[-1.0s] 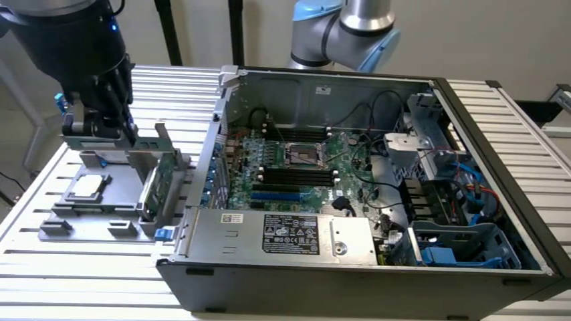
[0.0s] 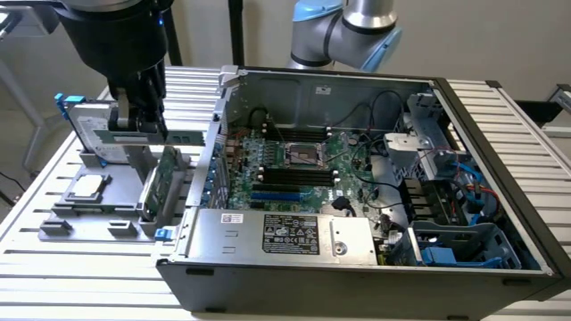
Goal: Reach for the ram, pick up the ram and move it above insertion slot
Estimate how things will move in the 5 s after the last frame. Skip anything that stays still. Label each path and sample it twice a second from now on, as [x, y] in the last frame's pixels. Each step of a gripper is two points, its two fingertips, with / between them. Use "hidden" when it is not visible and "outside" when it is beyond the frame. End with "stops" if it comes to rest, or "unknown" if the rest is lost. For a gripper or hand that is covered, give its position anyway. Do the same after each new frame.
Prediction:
green RAM module: [150, 137] [170, 137] [189, 136] [207, 136] [224, 136] [236, 132] [246, 127] [256, 123] [266, 119] [275, 114] [282, 110]
gripper: [183, 137]/[183, 140] [202, 137]/[202, 139] [220, 137]/[220, 139] [238, 137]/[238, 140] [255, 137]/[255, 139] [266, 133]/[266, 135] [275, 129]/[275, 131] [283, 125]/[284, 127] [291, 120]/[291, 122] [298, 116]/[299, 118] [304, 112]/[305, 113]

